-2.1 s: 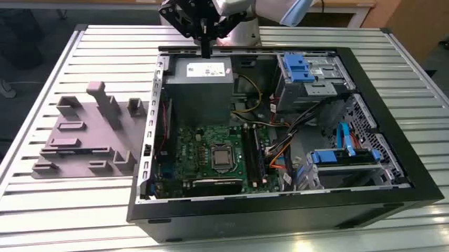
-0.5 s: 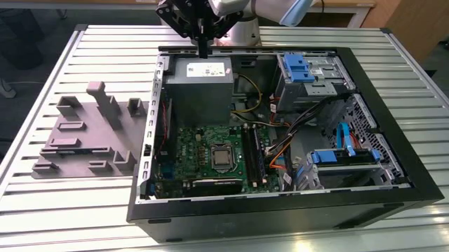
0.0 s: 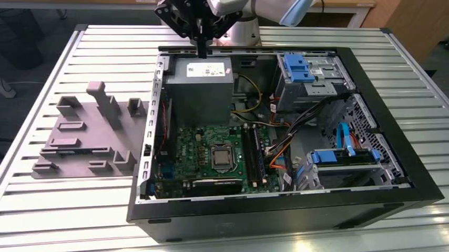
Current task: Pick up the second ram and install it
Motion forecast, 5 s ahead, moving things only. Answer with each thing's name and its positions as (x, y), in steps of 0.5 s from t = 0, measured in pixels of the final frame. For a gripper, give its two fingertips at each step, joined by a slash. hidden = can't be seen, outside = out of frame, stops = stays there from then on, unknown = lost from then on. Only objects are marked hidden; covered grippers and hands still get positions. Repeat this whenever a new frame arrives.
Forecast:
gripper: (202, 57)/(202, 57) (201, 57)/(201, 57) (199, 57)/(198, 57) (196, 57)/(196, 57) (194, 57)/(193, 57) (189, 57)/(189, 57) (180, 57)/(180, 57) (173, 58)/(173, 58) (169, 60)/(168, 60) (165, 62)/(165, 62) (164, 63)/(163, 63)

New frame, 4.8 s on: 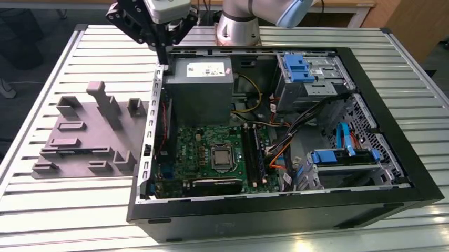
gripper: (165, 63)/(165, 63) (160, 63)/(160, 63) (155, 63)/(154, 63) (150, 63)/(150, 63) (145, 64)/(145, 64) (140, 64)/(140, 64) (136, 64)/(136, 64) (132, 64)/(131, 64) (127, 65)/(127, 65) (123, 65)/(122, 65) (118, 65)/(117, 65)

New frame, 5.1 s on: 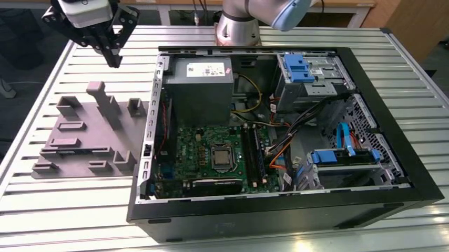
gripper: (116, 65)/(116, 65) (113, 67)/(112, 67) (110, 69)/(110, 69) (105, 71)/(105, 71) (96, 72)/(96, 72) (84, 73)/(84, 73) (71, 74)/(71, 74) (58, 75)/(57, 75) (51, 77)/(50, 77) (46, 80)/(45, 80) (38, 82)/(38, 82)

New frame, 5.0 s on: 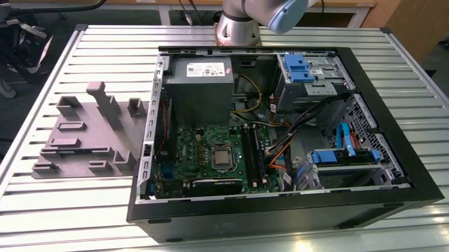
gripper: (38, 82)/(38, 82) (30, 85)/(30, 85) (27, 86)/(27, 86) stops

